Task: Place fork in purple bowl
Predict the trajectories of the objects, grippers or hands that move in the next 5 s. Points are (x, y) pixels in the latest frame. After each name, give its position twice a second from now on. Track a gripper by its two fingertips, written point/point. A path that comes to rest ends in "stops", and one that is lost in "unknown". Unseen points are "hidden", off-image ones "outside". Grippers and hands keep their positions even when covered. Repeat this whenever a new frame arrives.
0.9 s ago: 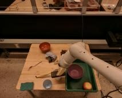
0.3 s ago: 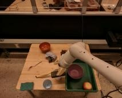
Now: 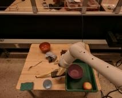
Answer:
robot's right gripper: (56, 64)/(59, 75) (56, 64)/(59, 75) (56, 64)/(59, 75) (56, 62)/(59, 74) (52, 51)/(55, 62) (36, 49)/(41, 59) (30, 53)/(35, 62) (31, 54)/(35, 62) (33, 55)/(37, 63) (35, 56)/(37, 64) (33, 58)/(36, 66)

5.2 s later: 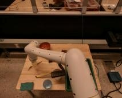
metal fork: (35, 65) (35, 65) (35, 65) (35, 63) (40, 61) (52, 62) (61, 68) (64, 67) (72, 66) (76, 65) (77, 70)
robot's right gripper: (33, 59)/(36, 67) (34, 61)/(37, 68) (35, 64)/(36, 66) (35, 62)/(36, 63) (40, 59)/(40, 59) (53, 63)/(53, 64) (62, 68)/(62, 69) (63, 67)/(63, 67) (71, 66)/(71, 66) (74, 64)/(73, 65) (77, 66)/(73, 73)

